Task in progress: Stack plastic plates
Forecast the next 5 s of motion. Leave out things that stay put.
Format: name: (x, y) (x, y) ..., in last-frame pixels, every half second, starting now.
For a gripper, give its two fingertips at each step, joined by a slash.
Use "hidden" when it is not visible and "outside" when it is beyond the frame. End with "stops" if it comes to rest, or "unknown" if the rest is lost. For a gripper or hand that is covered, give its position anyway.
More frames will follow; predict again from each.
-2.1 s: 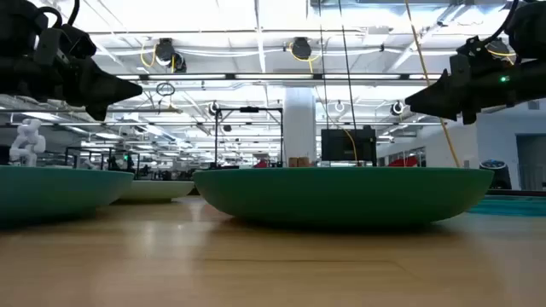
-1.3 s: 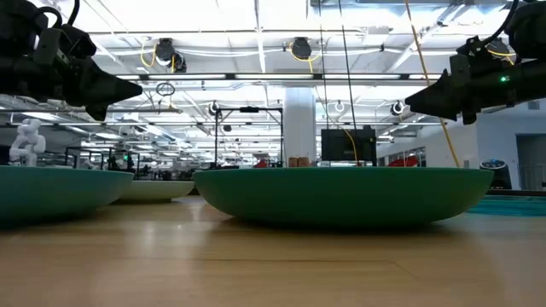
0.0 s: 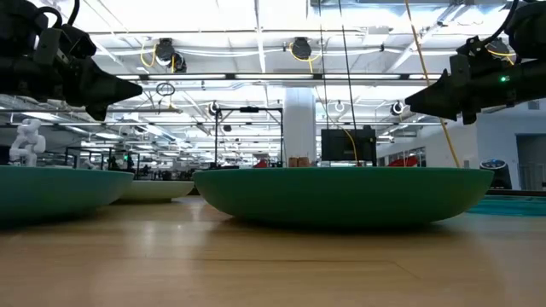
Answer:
robot's left gripper: (141, 92)/(141, 92) (141, 92)/(141, 92) (141, 92)/(141, 92) (142, 83)/(142, 83) (143, 62)/(143, 62) (143, 63)/(143, 63) (145, 66)/(145, 66) (142, 48)/(142, 48) (141, 47)/(141, 47) (141, 45)/(141, 45) (139, 41)/(139, 41)
robot's right gripper: (407, 109)/(412, 115) (407, 109)/(412, 115) (407, 109)/(412, 115) (407, 109)/(412, 115) (407, 107)/(412, 115) (406, 102)/(410, 113) (398, 56)/(397, 73) (355, 39)/(356, 57) (288, 19)/(292, 39) (215, 37)/(226, 56) (162, 60)/(177, 79)

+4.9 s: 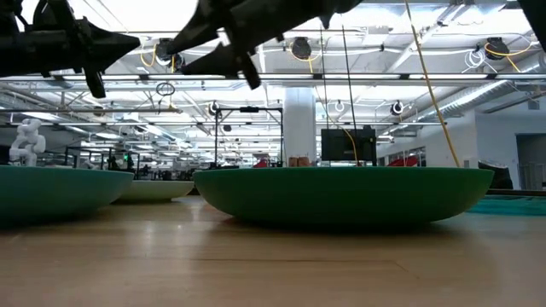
large teal plate: (43, 194) (43, 194) (43, 194) (43, 194) (41, 192) (39, 192) (38, 192) (37, 193) (41, 193) (51, 150) (115, 111)
robot's right gripper: (170, 55)/(185, 75) (124, 108)/(143, 121) (136, 151)/(157, 157) (138, 168)/(161, 173) (130, 180)/(154, 184) (121, 170)/(146, 176) (118, 161)/(145, 167) (107, 193)/(136, 196) (109, 187)/(119, 189) (103, 166)/(104, 167) (147, 76)/(147, 77)

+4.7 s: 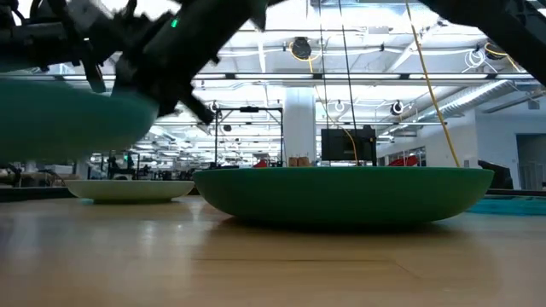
large teal plate: (56, 120) (154, 105) (253, 90) (320, 113) (337, 166) (343, 175) stops
robot's left gripper: (137, 32)/(137, 32) (137, 32)/(137, 32) (138, 35)/(138, 35) (139, 38)/(139, 38) (137, 38)/(137, 38) (132, 31)/(132, 31) (140, 54)/(140, 54) outside outside outside outside
robot's right gripper: (113, 133)/(113, 133) (213, 78)/(213, 79) (294, 63)/(294, 63) (337, 128)/(338, 129) (342, 135)/(346, 140) (332, 114)/(337, 121) (331, 108)/(333, 111) (321, 98)/(326, 105) (295, 68)/(304, 75) (302, 128)/(314, 130) (309, 179)/(321, 178)

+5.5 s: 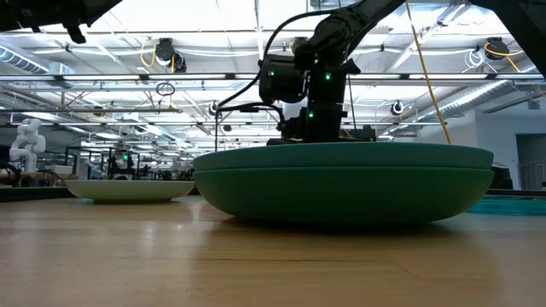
small orange plate: hidden hidden hidden (340, 115) (329, 88) hidden hidden hidden hidden hidden hidden
robot's right gripper: (312, 197)/(322, 195) (317, 195)/(318, 195) (327, 161)/(328, 161) (329, 92)/(329, 93) (318, 24)/(318, 26) (322, 49)/(322, 51) (317, 47)/(318, 59) (302, 46)/(305, 60) (307, 102)/(307, 104) (322, 160)/(322, 160) (364, 186)/(364, 186)

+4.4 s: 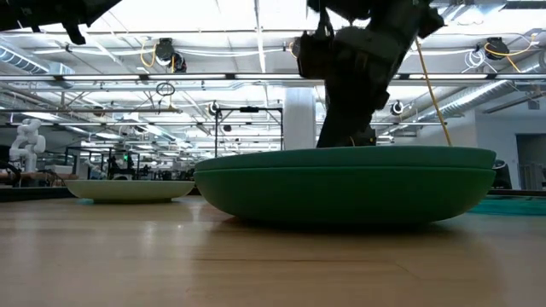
robot's left gripper: outside outside outside outside (178, 64)/(178, 64) (187, 113)/(187, 113) (139, 153)/(139, 153) (135, 153)/(140, 154) (141, 160)/(143, 164) (136, 191)/(135, 202) (135, 197)/(135, 203)
robot's right gripper: (318, 155)/(318, 155) (358, 184)/(358, 184) (347, 169)/(347, 169) (337, 124)/(337, 124) (357, 70)/(357, 70) (376, 40)/(376, 40) (391, 51)/(391, 51) (390, 52)/(390, 52) (392, 58)/(392, 58) stops

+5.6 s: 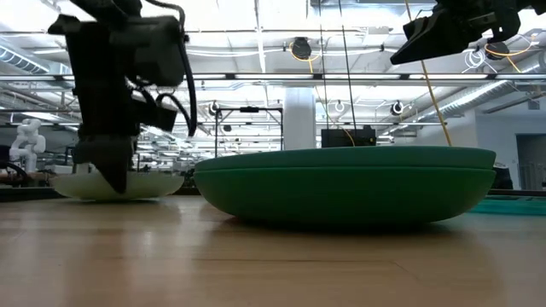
small pale green plate: (117, 186) (185, 131) (264, 80) (312, 94) (323, 113) (324, 117) hidden hidden hidden hidden hidden
robot's left gripper: (126, 188)/(126, 189) (187, 109)/(187, 109) (270, 50)/(270, 49) (305, 65)/(305, 65) (310, 70)/(310, 66) (310, 71)/(310, 66) (309, 77)/(310, 63) (249, 108)/(244, 111) (231, 74)/(226, 75) (197, 64)/(196, 67) (180, 56)/(184, 56)
robot's right gripper: (392, 58)/(392, 58) (391, 58)/(391, 58) (391, 58)/(391, 58) (391, 58)/(391, 58) (391, 58)/(391, 58) (391, 58)/(391, 58) (391, 58)/(391, 58) (391, 58)/(391, 58) (382, 54)/(382, 54) (343, 56)/(343, 56) (295, 77)/(295, 77)

